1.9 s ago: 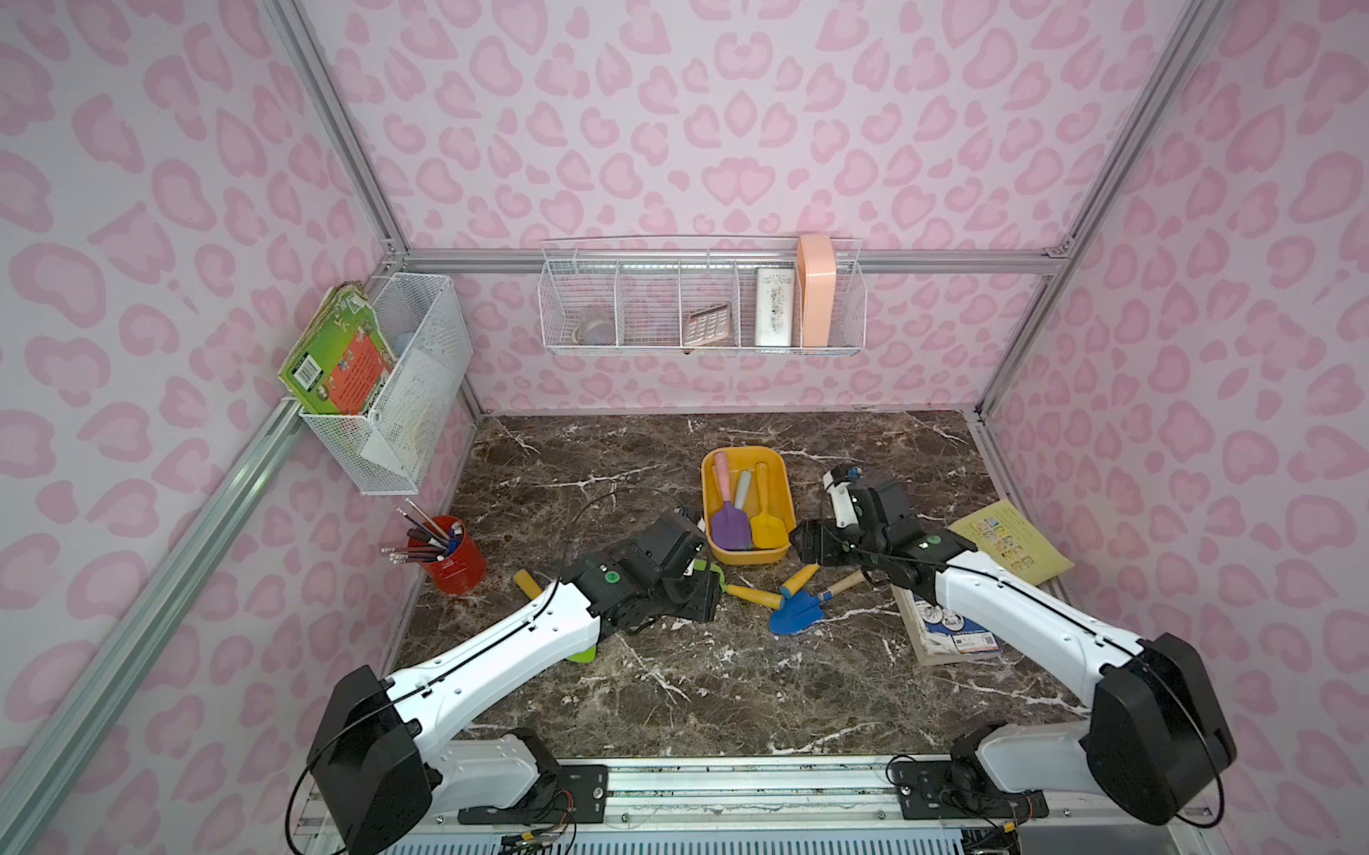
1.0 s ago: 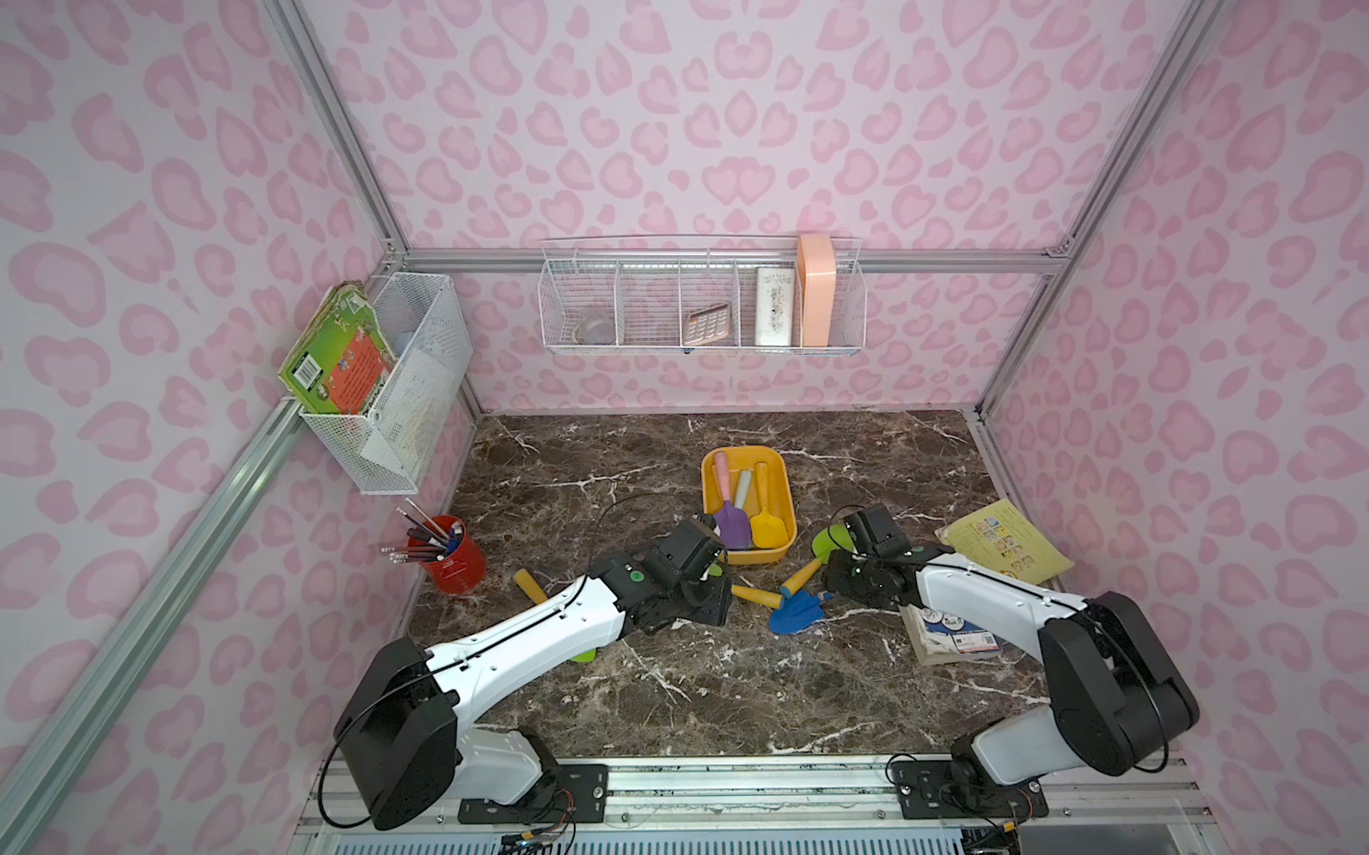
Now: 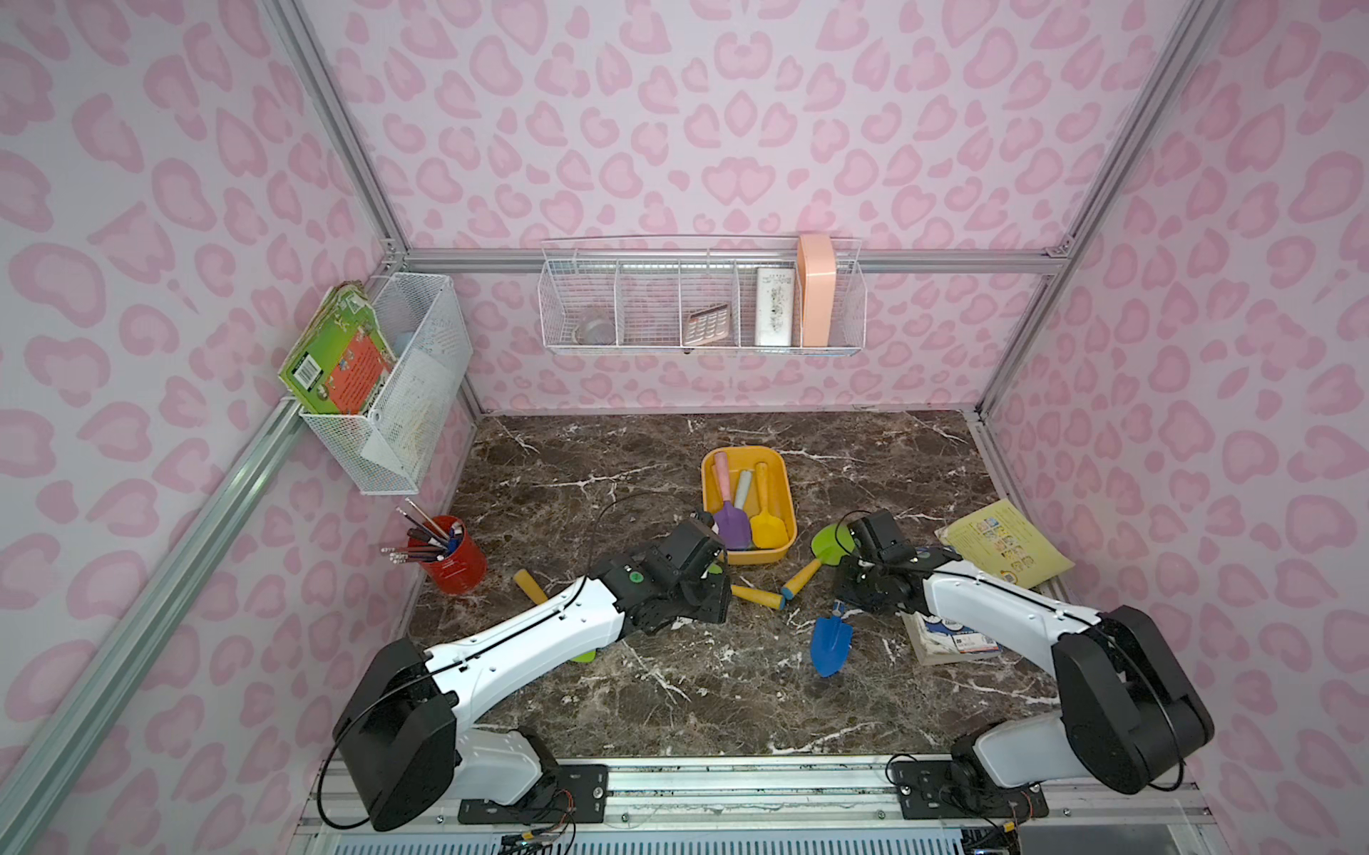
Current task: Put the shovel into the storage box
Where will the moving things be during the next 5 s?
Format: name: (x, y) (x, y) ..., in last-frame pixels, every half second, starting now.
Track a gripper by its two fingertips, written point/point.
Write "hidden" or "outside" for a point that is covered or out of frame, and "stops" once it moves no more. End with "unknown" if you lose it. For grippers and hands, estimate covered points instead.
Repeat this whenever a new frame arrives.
blue shovel with wooden handle: (834, 631) (834, 631) (841, 631) (817, 582) (794, 534) (773, 500) (769, 506) stops
robot's left gripper: (698, 592)/(730, 598) (701, 590)/(733, 595) (701, 589)/(733, 594) (696, 585)/(728, 587) (670, 583)/(702, 580) (663, 586)/(696, 582) (662, 587)/(694, 584) (661, 587)/(694, 583) (661, 582)/(699, 578) (690, 587)/(725, 589) (751, 575)/(784, 583)
robot's right gripper: (839, 588)/(847, 592) (837, 591)/(854, 597) (838, 599)/(848, 602) (844, 577)/(851, 579) (807, 488)/(814, 490) (768, 463)/(775, 464) (761, 478)/(768, 478) (759, 479)/(772, 480) (764, 474)/(790, 476) (794, 513)/(826, 517) (853, 554)/(885, 564)

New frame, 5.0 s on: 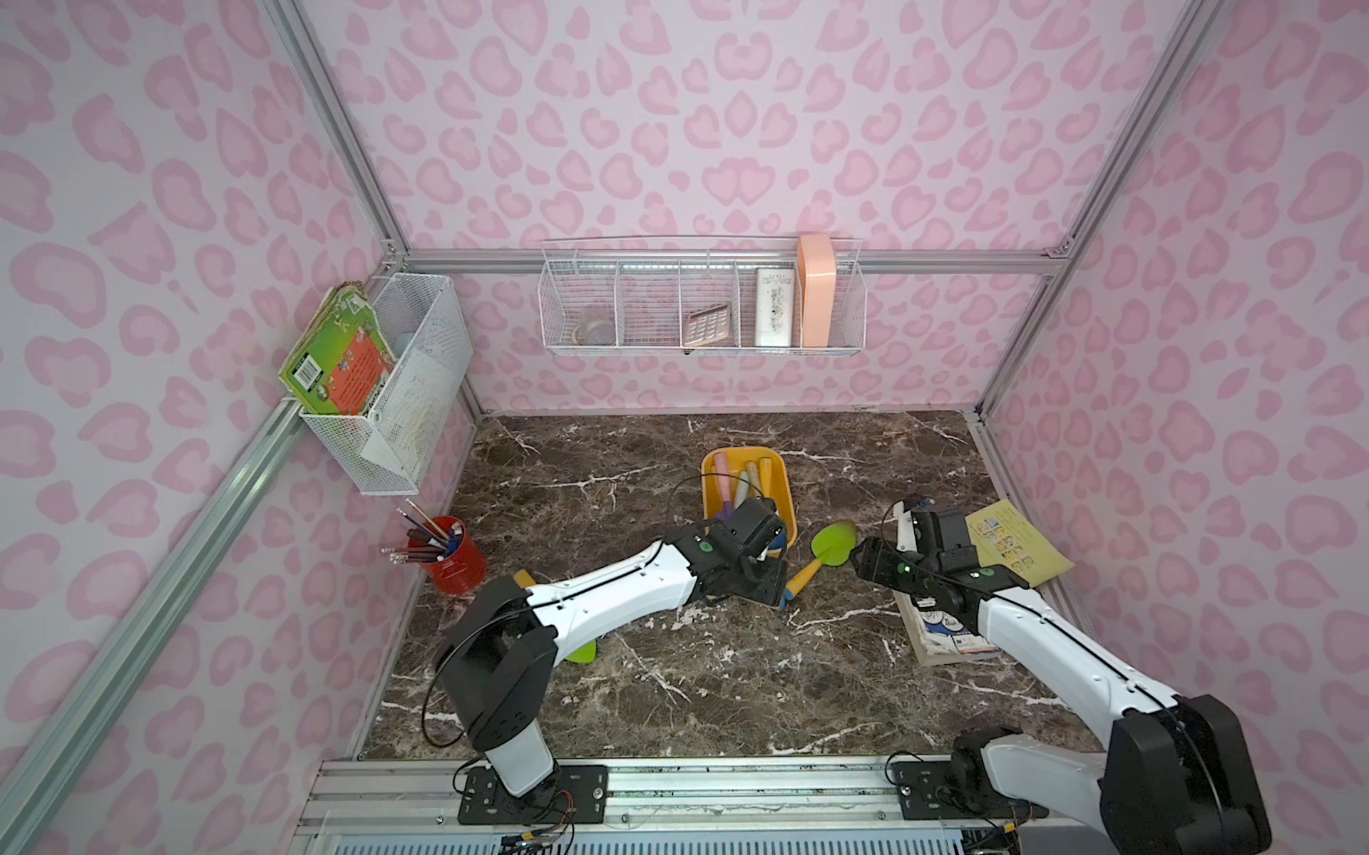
green shovel with yellow handle: (819, 560) (819, 560) (819, 560) (820, 558) (821, 551) (793, 559) (759, 567) (752, 574) (757, 575) (765, 560) (782, 522)
robot's left gripper: (751, 575)/(784, 583) (788, 571)/(818, 583) (793, 582)/(815, 592) (797, 585)/(809, 591) (800, 569)/(812, 577) (753, 585)/(765, 596) (705, 596)/(717, 608) (699, 606)/(710, 619) (703, 608)/(713, 622) (686, 573)/(713, 601) (671, 559)/(711, 575)
robot's right gripper: (853, 554)/(885, 565) (868, 560)/(899, 573) (865, 561)/(894, 574) (866, 562)/(895, 574) (862, 550)/(892, 560) (806, 555)/(836, 539) (793, 548)/(821, 523) (795, 529)/(806, 522) (780, 563)/(781, 562) (792, 547)/(792, 547) (817, 517)/(817, 517)

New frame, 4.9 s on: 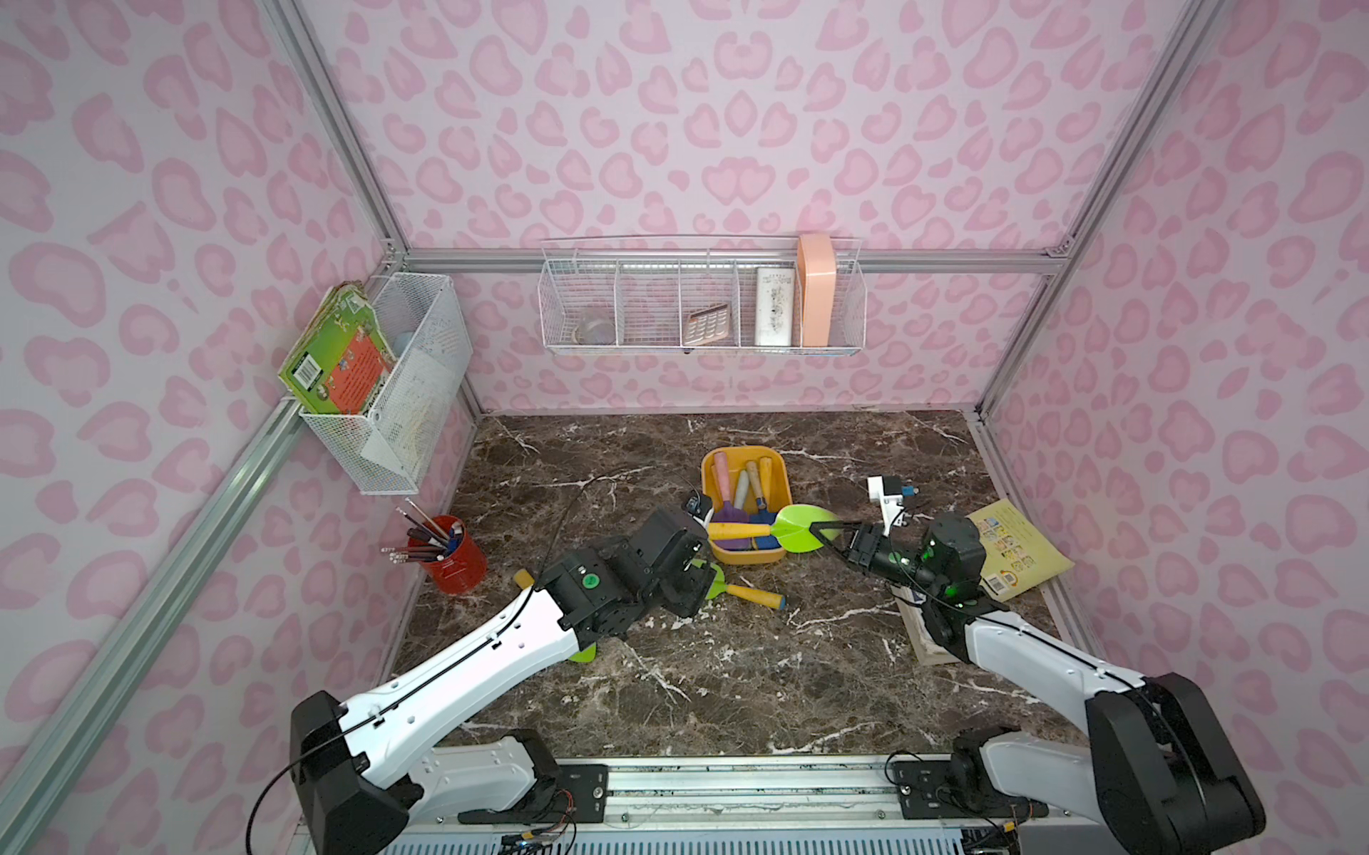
green shovel with yellow handle: (779, 528) (791, 507) (781, 511) (769, 514) (766, 515) (764, 538) (767, 551) (768, 548) (764, 498) (766, 485) (756, 496)
robot's left gripper: (669, 555)/(706, 576) (689, 548)/(738, 557) (722, 516)/(763, 524) (733, 498)/(746, 501) (714, 479)/(725, 481) (731, 498)/(741, 502) (744, 513)/(752, 518) (750, 508)/(757, 512) (671, 513)/(700, 513) (664, 536)/(691, 534) (664, 541)/(691, 539)
robot's right gripper: (811, 527)/(811, 527) (824, 513)/(824, 513) (815, 514)/(815, 515) (804, 523)/(804, 523) (822, 528)/(819, 531) (813, 526)/(820, 524) (796, 554)/(793, 545) (780, 552)/(780, 552) (776, 503)/(776, 503) (778, 497)/(778, 498) (768, 503)/(770, 506)

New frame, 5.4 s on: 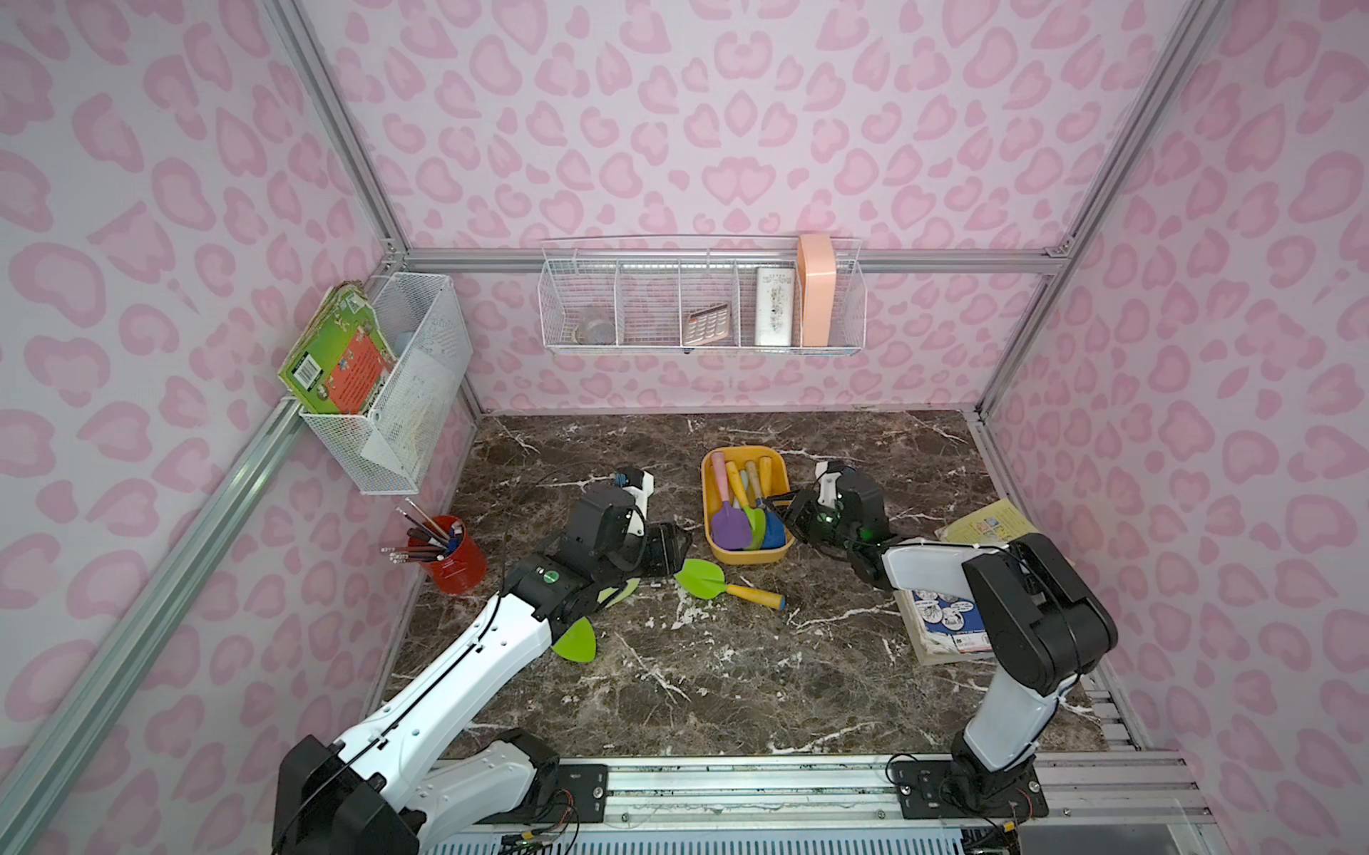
green shovel with yellow handle: (725, 586) (725, 586) (725, 586) (724, 585) (722, 585) (719, 584) (716, 593) (719, 602) (723, 590) (714, 546) (720, 502)
robot's left gripper: (666, 541)/(693, 538) (669, 553)/(698, 550) (654, 584)/(684, 581) (653, 589)/(683, 585) (651, 583)/(682, 580) (649, 568)/(680, 563) (658, 567)/(689, 564) (681, 583)/(684, 583) (686, 570)/(687, 569) (666, 542)/(668, 541) (685, 516)/(687, 514)
robot's right gripper: (768, 500)/(775, 508) (773, 503)/(784, 505) (763, 589)/(779, 581) (753, 600)/(771, 587) (740, 609)/(753, 596) (740, 612)/(747, 603) (741, 620)/(746, 609) (745, 629)/(750, 617) (769, 585)/(788, 562) (797, 551)/(817, 542) (806, 550)/(822, 542)

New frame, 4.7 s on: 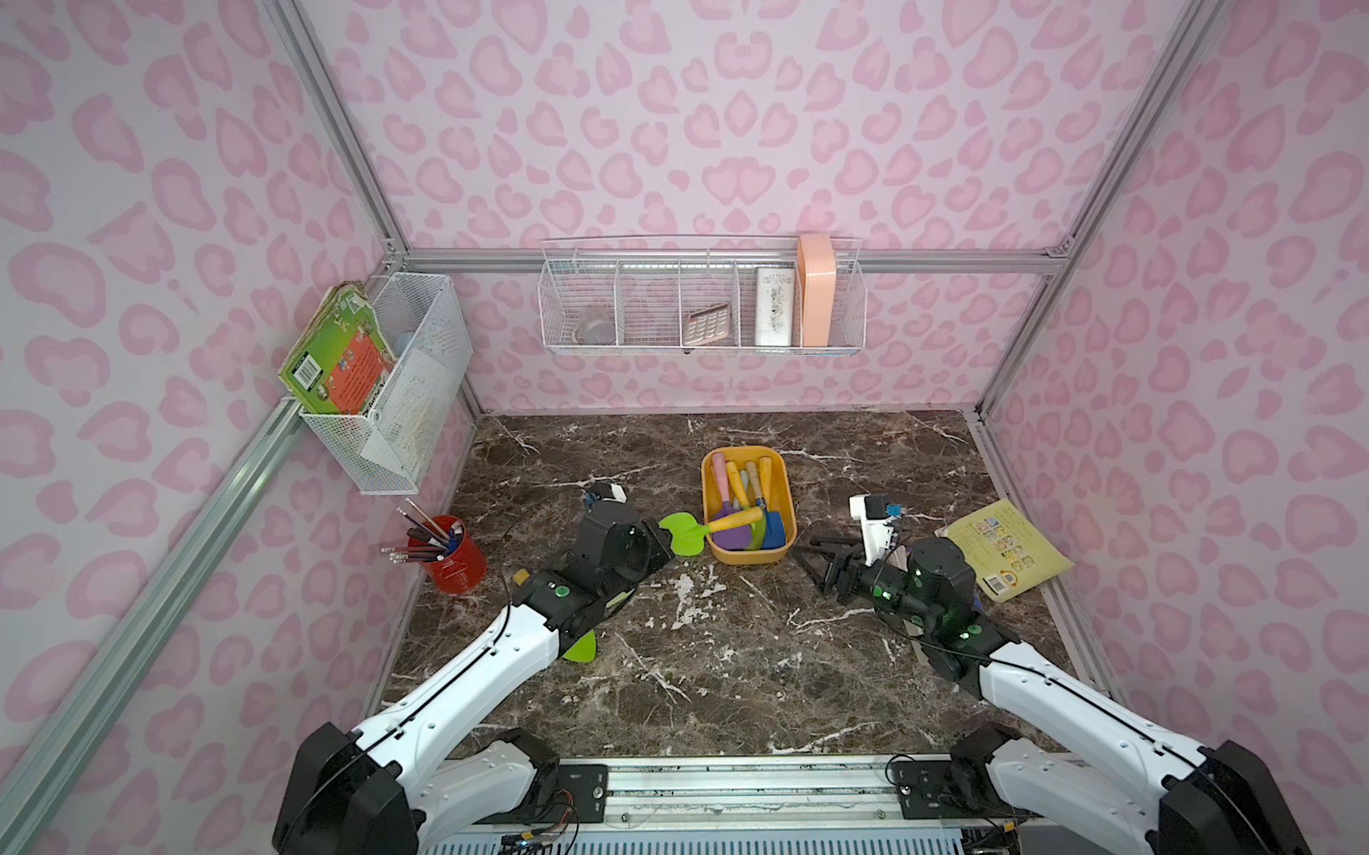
green shovel with yellow handle: (710, 528) (727, 485) (736, 494) (745, 506) stops
robot's left gripper: (669, 535)/(671, 534) (697, 498)/(699, 497) (710, 502)/(712, 501) (715, 514)/(731, 503) (681, 534)/(706, 518) (627, 556)/(663, 539) (542, 615)/(574, 583) (544, 631)/(563, 595) (550, 636)/(565, 598) (556, 633)/(566, 604) (563, 616)/(567, 606)
robot's right gripper: (794, 549)/(811, 541) (815, 550)/(831, 543) (815, 552)/(833, 546) (799, 537)/(819, 536) (764, 499)/(783, 501) (739, 510)/(758, 508) (737, 525)/(755, 520) (748, 532)/(767, 528) (755, 528)/(774, 525) stops

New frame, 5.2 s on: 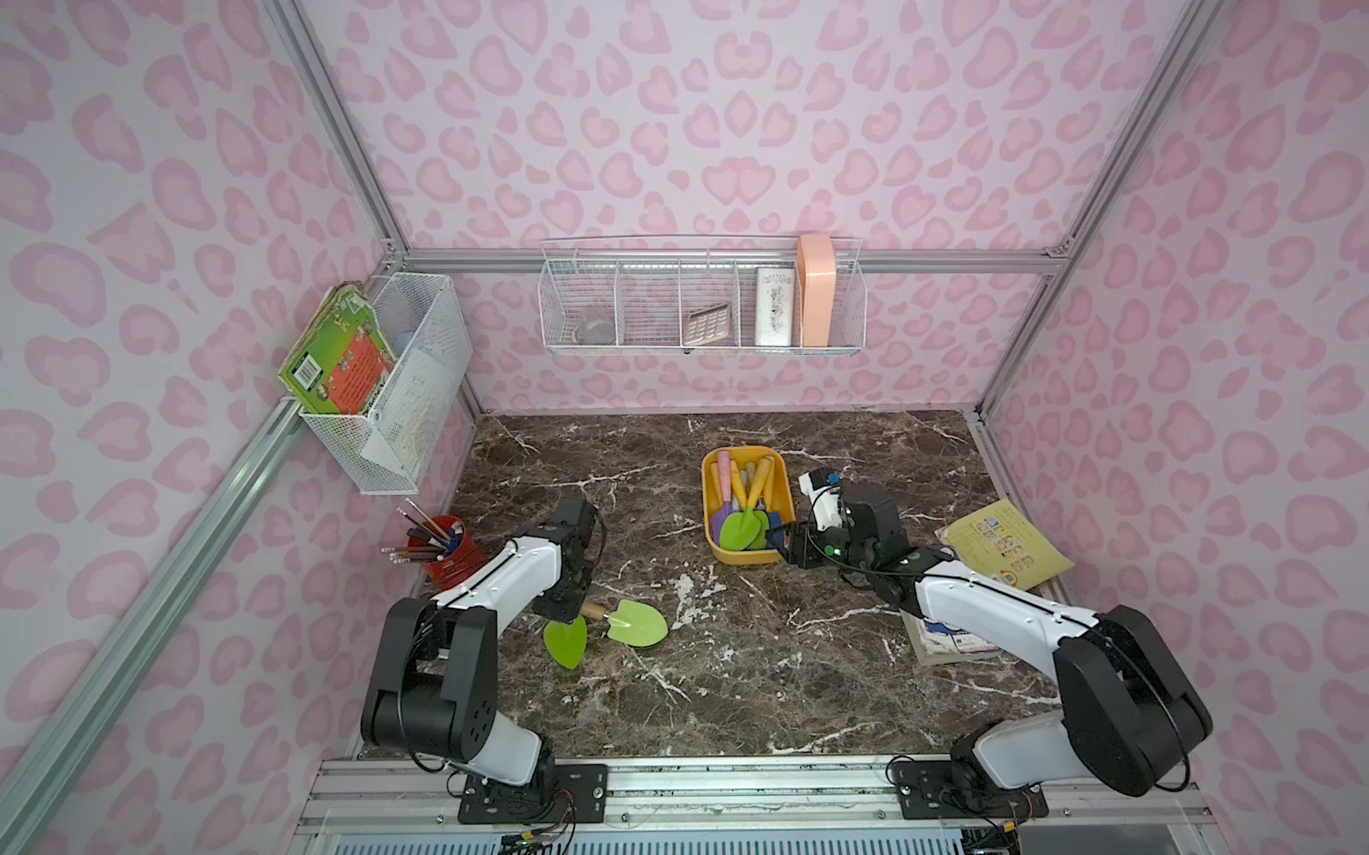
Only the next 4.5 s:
pale green shovel with wooden handle: (616, 618) (633, 594) (662, 588) (699, 584) (715, 573) (727, 566) (747, 539) (770, 507) (757, 498) (750, 503)
robot's left gripper: (566, 610)/(571, 599) (589, 581)/(595, 569) (621, 556)/(630, 546) (671, 539)/(681, 531) (686, 528)/(696, 520) (693, 520)/(703, 512) (663, 515)/(692, 494) (635, 556)/(667, 536) (627, 566)/(660, 546) (618, 572)/(651, 552)
robot's right gripper: (767, 534)/(786, 532) (772, 541)/(790, 537) (770, 555)/(786, 545) (735, 584)/(745, 573) (725, 582)/(729, 579) (740, 571)/(740, 571) (772, 547)/(772, 547) (787, 510)/(787, 510) (762, 503)/(762, 503) (751, 509)/(753, 510)

